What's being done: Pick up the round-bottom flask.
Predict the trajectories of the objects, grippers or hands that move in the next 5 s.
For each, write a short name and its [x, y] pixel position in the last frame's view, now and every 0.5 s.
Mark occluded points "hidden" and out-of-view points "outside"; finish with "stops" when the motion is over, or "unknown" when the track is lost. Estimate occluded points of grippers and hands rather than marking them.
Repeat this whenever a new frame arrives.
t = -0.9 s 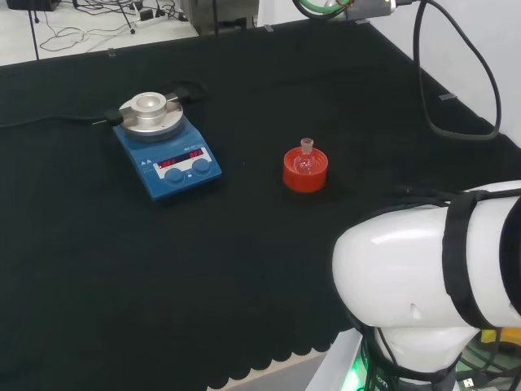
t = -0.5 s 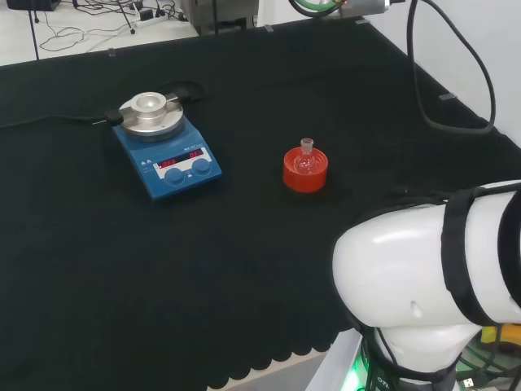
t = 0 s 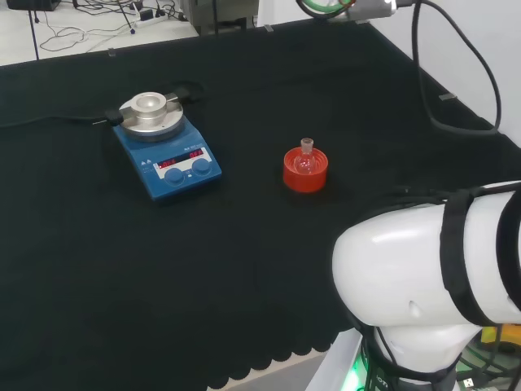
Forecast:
robot's hand: outside outside [314, 10] [305, 42] [303, 71] [309, 98] [310, 118] [311, 126] [306, 140] [305, 143] [304, 146]

